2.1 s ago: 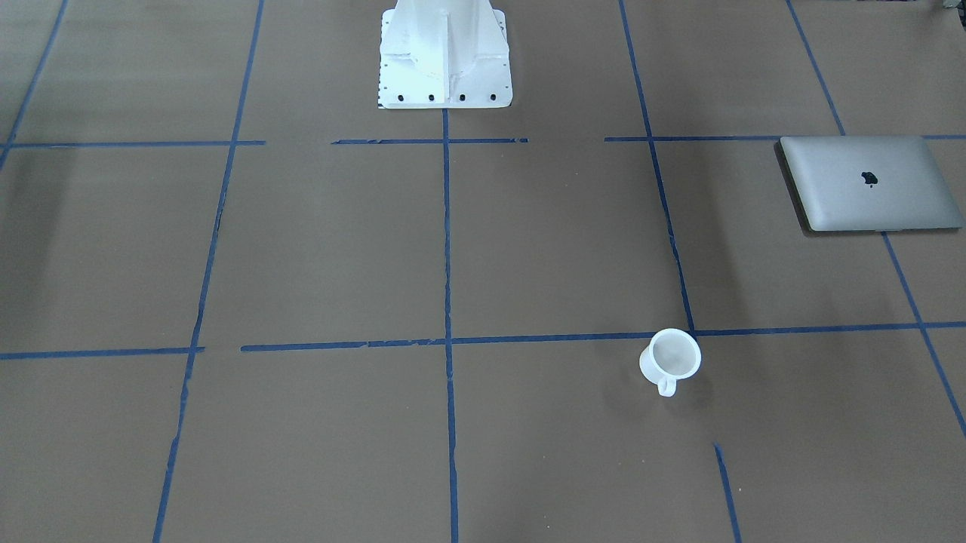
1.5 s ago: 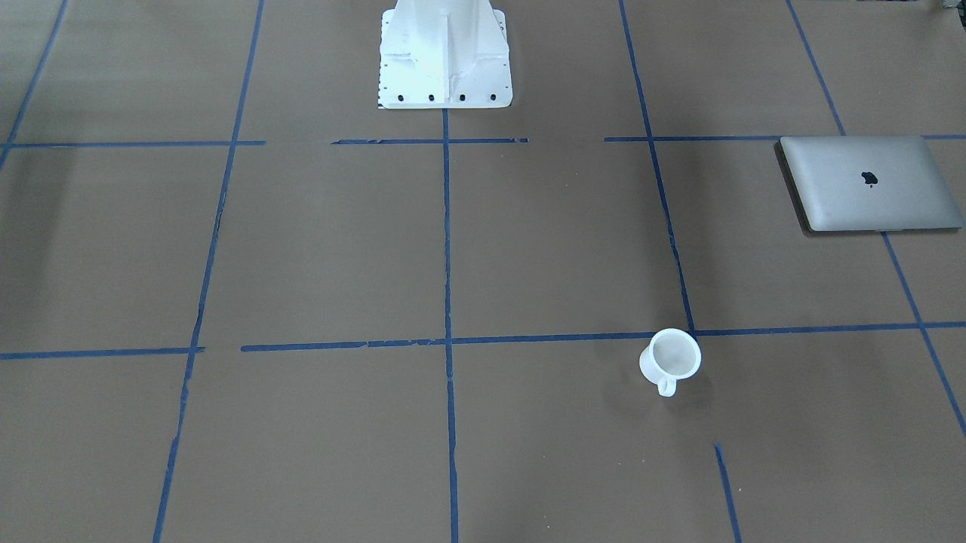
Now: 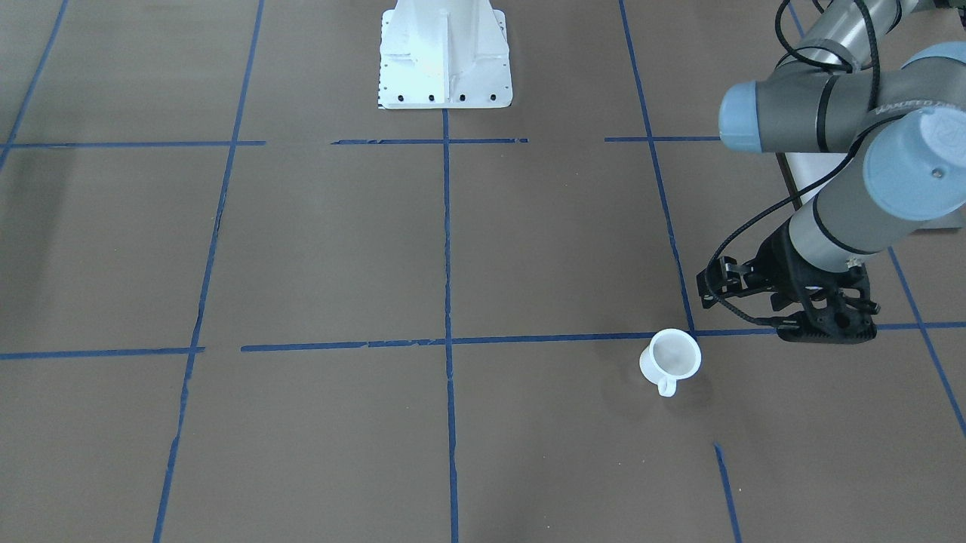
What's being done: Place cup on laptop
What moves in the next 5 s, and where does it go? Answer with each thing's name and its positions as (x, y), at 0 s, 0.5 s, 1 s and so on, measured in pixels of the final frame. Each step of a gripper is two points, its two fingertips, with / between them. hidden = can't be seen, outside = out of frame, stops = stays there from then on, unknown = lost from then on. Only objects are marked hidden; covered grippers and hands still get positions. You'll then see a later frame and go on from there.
white cup: (670, 360) (670, 360) (670, 360) (670, 360) (671, 360) (673, 360) (675, 360) (726, 321) (789, 255) (852, 185) (865, 176)
robot's left gripper: (770, 307)/(706, 303) (741, 375)/(677, 373) (711, 395)/(652, 393) (696, 394)/(640, 390) (691, 393)/(638, 389) (677, 394)/(647, 392) (676, 399)/(667, 399) (733, 370)/(723, 370) (801, 289)/(791, 290) (863, 219)/(854, 220) (884, 192)/(876, 192)

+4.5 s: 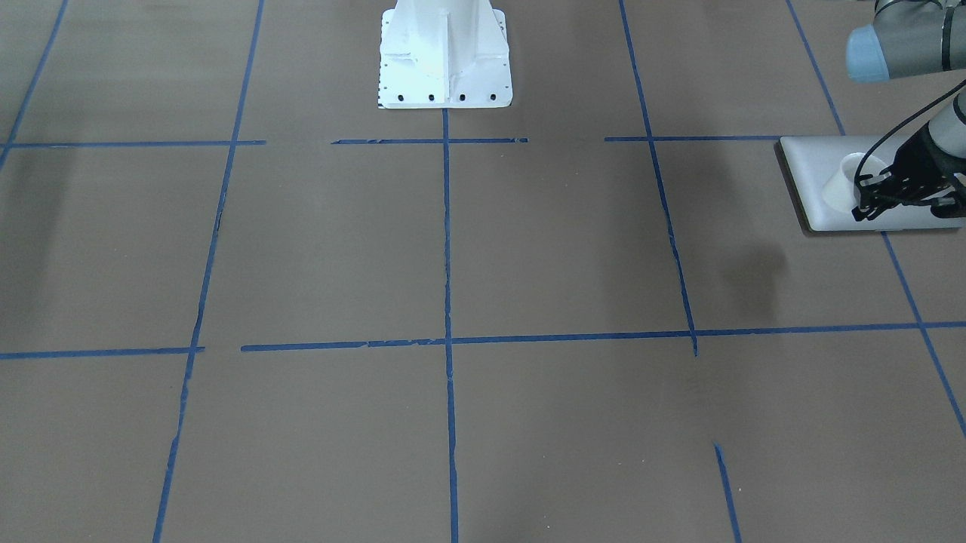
white cup: (854, 183) (865, 176) (876, 169) stops
robot's left gripper: (864, 218)/(855, 218) (885, 192)/(876, 192) (891, 193)/(883, 193) (893, 193)/(885, 193) (914, 194)/(882, 195) (948, 198)/(901, 196) outside outside outside stops

